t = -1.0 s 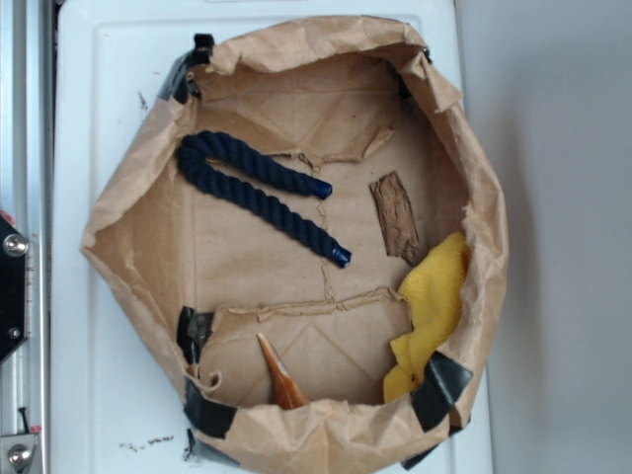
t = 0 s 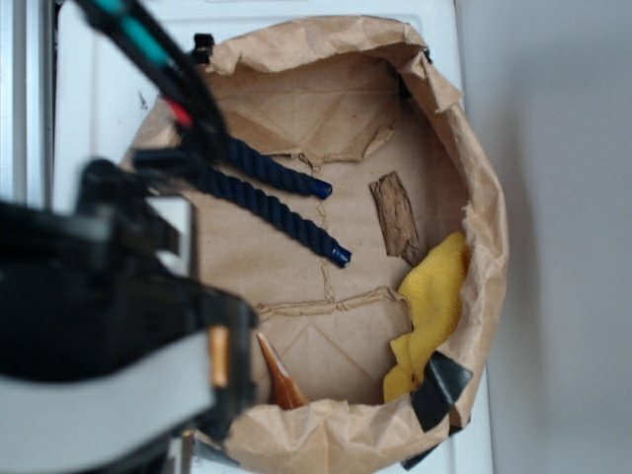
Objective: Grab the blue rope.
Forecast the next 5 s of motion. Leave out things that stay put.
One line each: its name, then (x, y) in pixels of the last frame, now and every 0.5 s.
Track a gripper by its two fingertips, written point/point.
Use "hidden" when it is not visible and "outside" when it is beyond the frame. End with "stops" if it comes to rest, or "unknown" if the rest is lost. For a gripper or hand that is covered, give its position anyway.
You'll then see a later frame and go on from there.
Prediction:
black robot gripper: (133, 420)/(173, 242) (232, 286)/(269, 151) (256, 257)/(295, 135) (249, 263)/(284, 144) (257, 283)/(293, 170) (273, 300)/(315, 190) (280, 292)/(325, 182) (307, 268)/(355, 162) (315, 264)/(364, 161) (299, 271)/(345, 169) (299, 261)/(333, 182)

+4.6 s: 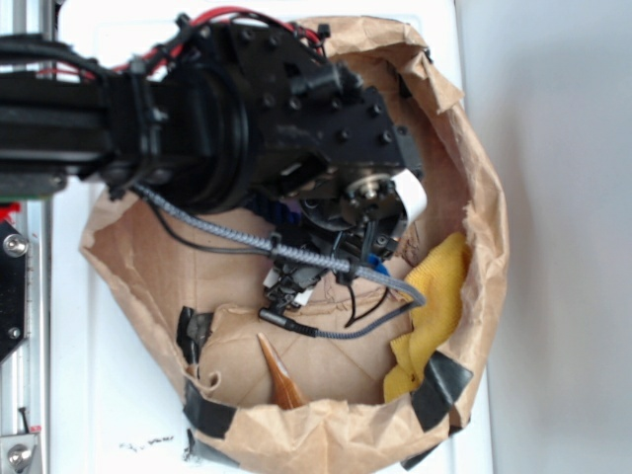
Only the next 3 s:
dark blue rope: (255, 191) hidden hidden hidden hidden hidden (251, 175)
black robot gripper: (293, 274)/(338, 172) (300, 257)/(332, 185) (306, 241)/(325, 197) (308, 230)/(317, 205) (302, 227)/(312, 202) (282, 208)/(291, 183) (267, 193)/(275, 167)

